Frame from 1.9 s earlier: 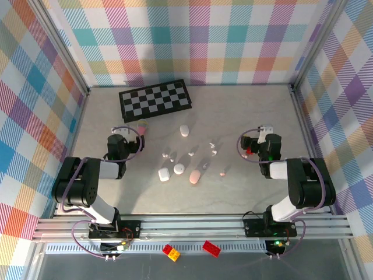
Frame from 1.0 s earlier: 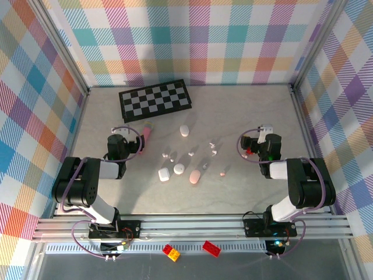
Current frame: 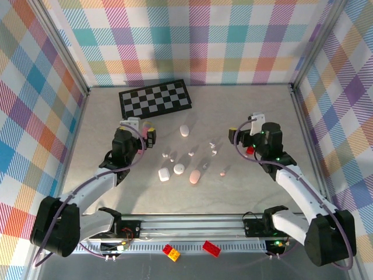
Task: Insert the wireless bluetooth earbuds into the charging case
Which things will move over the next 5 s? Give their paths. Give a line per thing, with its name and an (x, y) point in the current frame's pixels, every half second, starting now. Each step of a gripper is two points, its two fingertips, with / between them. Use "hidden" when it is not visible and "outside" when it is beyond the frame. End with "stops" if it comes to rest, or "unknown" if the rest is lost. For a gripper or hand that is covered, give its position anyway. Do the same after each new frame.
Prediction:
pink charging case: (195, 177) (195, 177) hidden hidden hidden hidden hidden hidden hidden (209, 170) (209, 168)
robot's left gripper: (130, 127)/(151, 129) (135, 135)/(156, 136) (166, 156)/(185, 164) (186, 169)/(203, 177) (187, 176)/(199, 183) (190, 178)/(200, 184) (191, 175)/(198, 180) (200, 170)/(204, 177) (207, 170)/(210, 178) (206, 170)/(209, 178) (206, 163)/(211, 177)
robot's right gripper: (232, 129)/(251, 125) (196, 161)/(215, 160) (212, 160)/(231, 166) (229, 159)/(247, 169) (229, 164)/(247, 174) (229, 163)/(247, 174) (228, 163)/(245, 172) (217, 165)/(227, 172) (214, 167)/(217, 171) (211, 167)/(213, 171) (210, 167)/(212, 169)

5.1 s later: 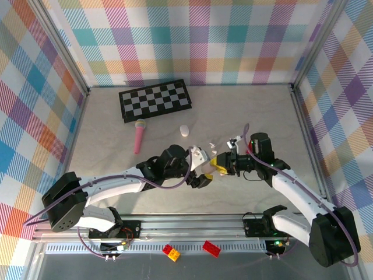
pink charging case: (209, 167) (217, 143) (218, 142) (218, 142) (219, 141) (219, 142) (219, 143) (217, 145) (215, 150) (213, 154) (212, 154)
robot's left gripper: (203, 158)/(211, 175) (201, 135)/(213, 153) (212, 137)/(219, 154) (216, 135)/(221, 148) (217, 136)/(221, 149) (219, 139)/(222, 150) (220, 141)/(222, 149) (214, 144)/(216, 152) (213, 152)/(214, 160) stops
robot's right gripper: (211, 163)/(213, 166) (222, 141)/(221, 143) (223, 136)/(222, 139) (223, 137)/(223, 140) (224, 138)/(223, 141) (224, 139)/(223, 142) (225, 138)/(223, 145) (227, 134)/(234, 139) (217, 162)/(227, 144) (213, 161)/(223, 140) (215, 151)/(225, 135)

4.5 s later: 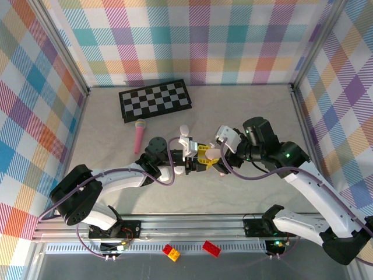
pink charging case: (213, 154) (212, 154) (212, 155) (210, 155) (202, 152) (200, 152) (199, 152) (197, 150) (190, 145) (182, 137) (175, 131)
robot's left gripper: (213, 153)/(214, 161) (212, 154)/(213, 162) (212, 156)/(212, 164) (209, 155)/(209, 163) (200, 153)/(201, 160) (199, 153)/(200, 160) (198, 154)/(199, 161) (196, 152)/(198, 159) (190, 147)/(192, 154) (181, 138)/(184, 145) (167, 127)/(171, 132)
robot's right gripper: (213, 160)/(223, 140) (215, 151)/(225, 135) (214, 149)/(225, 133) (225, 149)/(238, 134) (228, 156)/(238, 160) (237, 159)/(247, 163) (219, 165)/(229, 168) (216, 167)/(225, 170) (214, 173)/(223, 176) (209, 179)/(219, 180) (212, 172)/(223, 169)

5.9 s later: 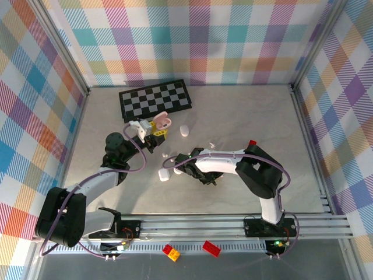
pink charging case: (163, 121) (163, 121) (163, 121) (163, 122) (174, 126) (189, 133) (201, 139) (206, 141) stops
pink earbud: (221, 176) hidden hidden hidden hidden hidden (208, 147) (206, 145) stops
robot's left gripper: (162, 123)/(166, 129) (161, 123)/(166, 129) (161, 123)/(166, 129) (162, 124)/(166, 129) (172, 128)/(176, 134) (191, 133)/(194, 140) (201, 139)/(203, 146) (208, 141)/(209, 148) stops
robot's right gripper: (215, 175)/(219, 172) (219, 176)/(222, 174) (220, 176)/(223, 173) (221, 175)/(224, 174) (219, 164)/(222, 164) (213, 153)/(215, 154) (209, 148)/(210, 149) (207, 144)/(209, 145) stops

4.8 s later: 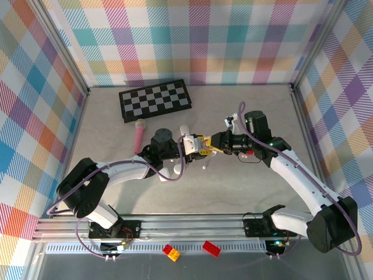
pink charging case: (207, 143) (209, 141) (205, 141) (195, 142) (192, 143) (193, 143) (193, 143) (193, 143) (191, 141) (189, 139) (185, 138)
pink earbud: (205, 144) (206, 142) (203, 142) (193, 144) (190, 145) (190, 145) (190, 145) (191, 145) (189, 143) (187, 142) (183, 140)
robot's left gripper: (210, 143)/(211, 150) (210, 143)/(212, 150) (201, 138)/(203, 145) (193, 144)/(195, 150) (191, 144)/(194, 151) (191, 143)/(194, 150) (191, 143)/(194, 150) (192, 144)/(194, 150) (191, 143)/(194, 150) (189, 140)/(191, 146) (187, 141)/(190, 147)
robot's right gripper: (207, 143)/(210, 145) (209, 143)/(213, 145) (228, 143)/(235, 146) (241, 157)/(251, 162) (239, 149)/(249, 154) (235, 148)/(245, 153) (235, 155)/(246, 160) (236, 159)/(247, 164) (239, 154)/(249, 158) (236, 156)/(245, 161) (234, 153)/(243, 157)

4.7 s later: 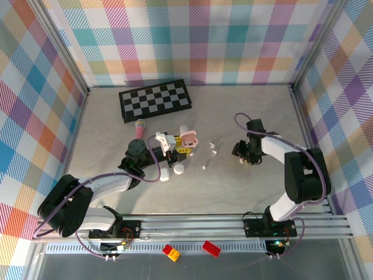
pink charging case: (189, 139) (183, 137) (178, 134) (177, 134) (177, 134) (177, 135) (179, 136) (186, 138) (197, 141) (201, 144) (201, 143)
pink earbud: (186, 142) (180, 139) (176, 137) (174, 137) (174, 137) (174, 137) (176, 138) (183, 140) (195, 143) (198, 145) (198, 145)
pink earbud: (242, 160) (242, 160) (242, 160) hidden hidden hidden (243, 160) hidden hidden (204, 143) (204, 143)
robot's left gripper: (188, 141)/(191, 147) (186, 141)/(189, 147) (176, 136)/(179, 141) (176, 137)/(179, 142) (176, 137)/(179, 142) (176, 137)/(179, 143) (176, 138)/(180, 144) (186, 140)/(189, 146) (199, 143)/(200, 150) (200, 146)/(202, 153) (200, 145)/(202, 152)
robot's right gripper: (235, 154)/(244, 159) (235, 153)/(245, 156) (238, 160)/(246, 158) (241, 161)/(247, 159) (240, 160)/(246, 158) (241, 159)/(245, 158) (239, 159)/(243, 158) (221, 147)/(225, 147) (207, 143)/(209, 142) stops

